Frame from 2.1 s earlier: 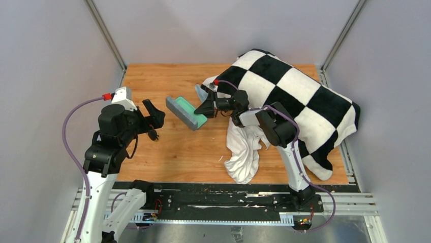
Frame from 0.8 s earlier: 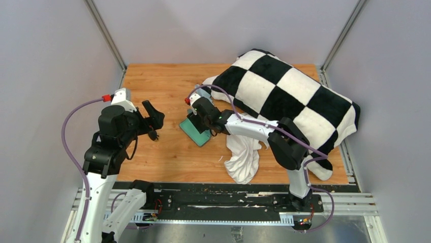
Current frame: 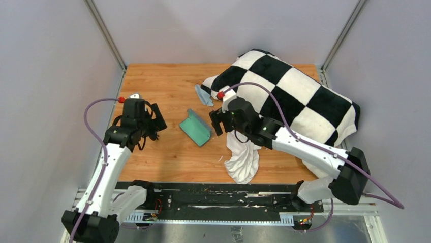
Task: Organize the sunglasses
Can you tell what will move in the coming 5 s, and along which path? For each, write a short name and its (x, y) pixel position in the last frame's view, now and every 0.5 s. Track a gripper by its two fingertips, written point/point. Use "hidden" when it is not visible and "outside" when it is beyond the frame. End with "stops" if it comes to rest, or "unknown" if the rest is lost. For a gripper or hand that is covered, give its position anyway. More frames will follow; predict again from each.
green glasses case: (195, 128) (195, 128) (195, 128) (195, 128) (184, 126) (171, 121) stops
light blue cleaning cloth: (204, 95) (204, 95) (204, 95) (204, 95) (204, 95) (204, 95) (204, 95) (204, 95) (203, 105) (198, 131) (193, 156)
robot's left gripper: (144, 131)/(164, 123) (152, 139)/(171, 131) (159, 129)/(178, 122) (150, 122)/(169, 114) (151, 125)/(170, 117) (142, 127)/(162, 118) (142, 125)/(162, 117) (145, 125)/(165, 117) (146, 125)/(166, 117) (156, 134)/(174, 126) (156, 132)/(173, 124)
robot's right gripper: (212, 123)/(227, 114) (240, 130)/(256, 124) (222, 131)/(232, 126) (205, 135)/(212, 128) (198, 131)/(200, 128) (178, 125)/(184, 117) (199, 102)/(212, 95) (204, 105)/(213, 101) (210, 111)/(210, 111) (200, 149)/(200, 149) (196, 152)/(203, 151)

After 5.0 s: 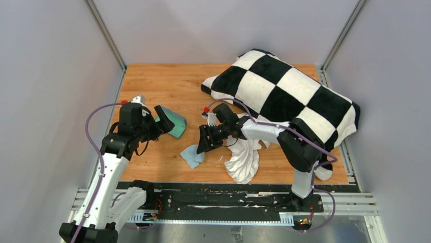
light blue cleaning cloth: (193, 156) (195, 156) (196, 156) (197, 155) (200, 148) (198, 145) stops
robot's left gripper: (156, 132)/(174, 124) (173, 160)/(190, 154) (189, 161)/(193, 157) (187, 157)/(187, 157) (196, 139)/(196, 139) (182, 139)/(192, 136) (179, 146)/(186, 143) (181, 145)/(187, 143) (178, 152)/(187, 149) (184, 142)/(189, 140) (186, 143)/(186, 143)
robot's right gripper: (197, 153)/(203, 151) (213, 148)/(218, 145) (213, 160)/(217, 157) (209, 162)/(216, 158) (214, 153)/(219, 151) (215, 156)/(220, 154) (203, 159)/(208, 156) (204, 156)/(204, 156) (216, 158)/(217, 158) (215, 159)/(217, 157) (213, 160)/(216, 158)

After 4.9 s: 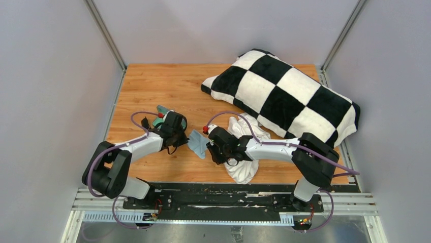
light blue cleaning cloth: (198, 144) (196, 147) (194, 150) (194, 150) (194, 152) (194, 153) (194, 153) (196, 142) (201, 136) (204, 140) (203, 150)
robot's left gripper: (187, 141)/(187, 141) (184, 155)/(184, 155) (184, 156)/(184, 156) (184, 156)/(184, 156) (185, 161)/(185, 161) (185, 162)/(185, 162) (184, 162)/(184, 162) (190, 144)/(190, 144) (198, 104)/(198, 104) (194, 144)/(194, 144) (191, 156)/(191, 156)
robot's right gripper: (213, 159)/(216, 158) (208, 162)/(214, 158) (205, 161)/(210, 158) (205, 160)/(209, 158) (206, 163)/(211, 159) (208, 166)/(211, 163) (208, 163)/(209, 162) (210, 147)/(210, 147) (208, 113)/(208, 113) (217, 150)/(217, 150) (215, 163)/(215, 163)

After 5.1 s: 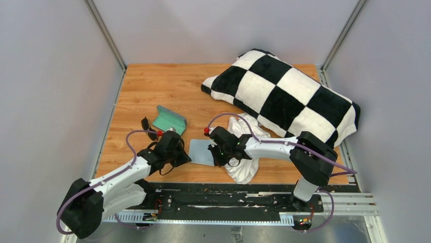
robot's left gripper: (190, 159)/(190, 159) (181, 153)/(191, 149) (189, 137)/(198, 136) (190, 140)/(197, 140) (190, 140)/(195, 140) (187, 140)/(193, 139) stops
robot's right gripper: (215, 164)/(215, 164) (216, 159)/(220, 157) (214, 141)/(219, 139) (215, 143)/(219, 141) (217, 142)/(217, 142) (215, 140)/(215, 140) (215, 139)/(215, 139) (215, 138)/(215, 138) (215, 136)/(219, 134) (213, 137)/(214, 136) (213, 137)/(213, 137)

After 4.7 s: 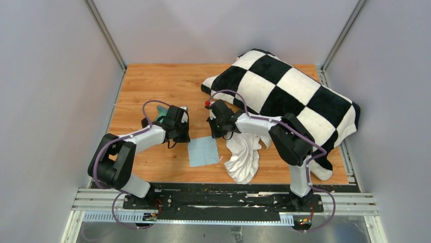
robot's left gripper: (189, 140)/(189, 140) (190, 138)/(190, 138) (190, 143)/(190, 143) (190, 153)/(190, 153) (191, 158)/(191, 158) (191, 158)/(191, 158) (191, 158)/(191, 158) (191, 157)/(191, 157) (191, 157)/(191, 157) (191, 157)/(191, 157) (186, 159)/(192, 158)
robot's right gripper: (213, 137)/(213, 137) (211, 136)/(211, 136) (213, 138)/(213, 138) (214, 147)/(214, 147) (216, 152)/(216, 152) (216, 154)/(217, 153) (214, 152)/(216, 151) (213, 157)/(214, 156) (213, 162)/(215, 161) (212, 159)/(215, 156) (211, 159)/(213, 157)

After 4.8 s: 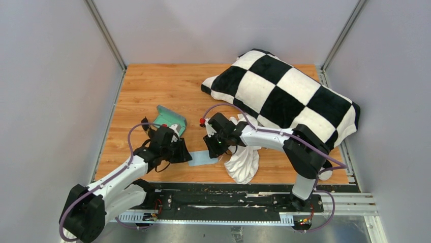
green glasses case: (170, 121) (170, 121) (170, 121) (170, 121) (170, 121) (170, 121) (170, 121) (175, 124) (189, 130) stops
robot's left gripper: (187, 159)/(192, 158) (187, 158)/(193, 158) (186, 149)/(192, 148) (178, 136)/(187, 135) (185, 135)/(194, 134) (177, 130)/(189, 131) (178, 131)/(190, 132) (189, 133)/(200, 134) (208, 129)/(219, 132) (198, 127)/(210, 128) (181, 159)/(192, 157)
robot's right gripper: (210, 157)/(213, 155) (214, 161)/(216, 159) (214, 160)/(216, 158) (216, 147)/(220, 145) (221, 148)/(224, 146) (221, 148)/(224, 146) (221, 149)/(224, 146) (221, 148)/(224, 146) (223, 148)/(226, 146) (219, 150)/(222, 148) (218, 156)/(222, 155)

